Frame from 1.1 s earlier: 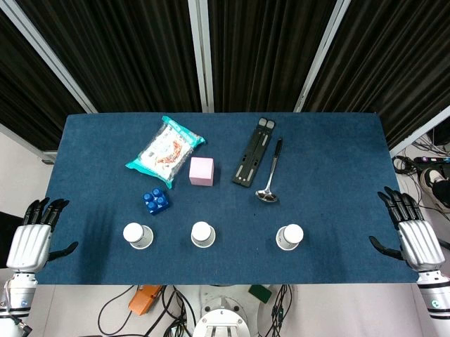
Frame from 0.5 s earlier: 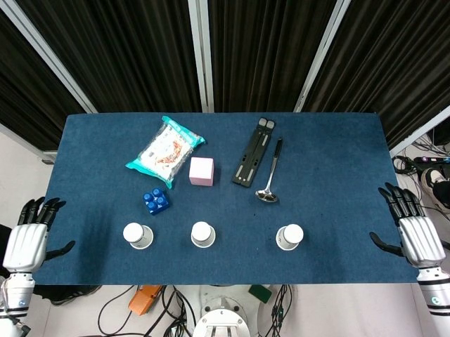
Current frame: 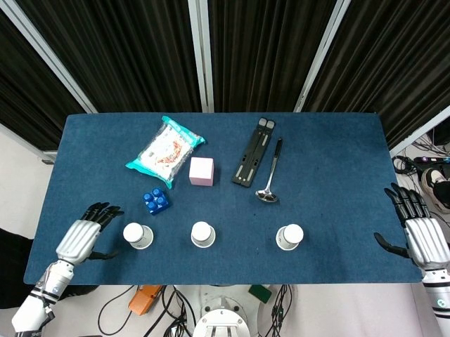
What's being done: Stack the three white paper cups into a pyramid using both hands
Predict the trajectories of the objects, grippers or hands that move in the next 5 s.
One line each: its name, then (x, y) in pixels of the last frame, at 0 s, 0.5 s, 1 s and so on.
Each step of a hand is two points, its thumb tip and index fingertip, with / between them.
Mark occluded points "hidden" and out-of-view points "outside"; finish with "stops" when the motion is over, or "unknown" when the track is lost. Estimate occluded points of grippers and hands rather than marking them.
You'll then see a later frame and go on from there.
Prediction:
white paper cup: (138, 236) (138, 236) (139, 235) (147, 232) (172, 232) (183, 233) stops
white paper cup: (289, 237) (289, 237) (289, 237) (289, 237) (289, 237) (289, 237) (289, 237) (289, 237) (289, 237) (289, 237) (274, 231)
left robot hand: (117, 254)/(124, 212) (128, 249)/(134, 216) (133, 247)/(140, 219) (142, 243)/(147, 217) (167, 241)/(174, 216) (178, 241)/(185, 216) (179, 243)/(186, 217) (169, 240)/(176, 208) (140, 232)/(141, 199) (130, 232)/(131, 199) (117, 232)/(118, 199)
right robot hand: (375, 234)/(385, 189) (373, 232)/(383, 188) (372, 232)/(380, 187) (371, 232)/(379, 188) (372, 233)/(381, 189) (374, 233)/(383, 189) (373, 233)/(382, 188) (348, 241)/(345, 198) (314, 250)/(295, 214) (299, 247)/(282, 220) (283, 240)/(269, 217)

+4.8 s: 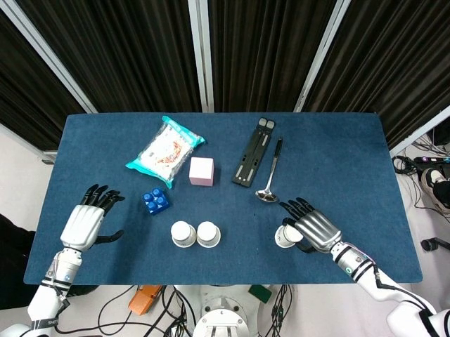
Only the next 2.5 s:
white paper cup: (288, 235) (246, 224) (198, 229) (189, 230) stops
left robot hand: (123, 231)/(124, 198) (106, 235)/(106, 201) (103, 237)/(103, 204) (102, 237)/(101, 205) (98, 234)/(96, 202) (85, 231)/(80, 199)
right robot hand: (296, 244)/(283, 221) (257, 233)/(240, 210) (205, 235)/(184, 214) (198, 234)/(174, 215) (212, 221)/(181, 192) (332, 204)/(329, 163)

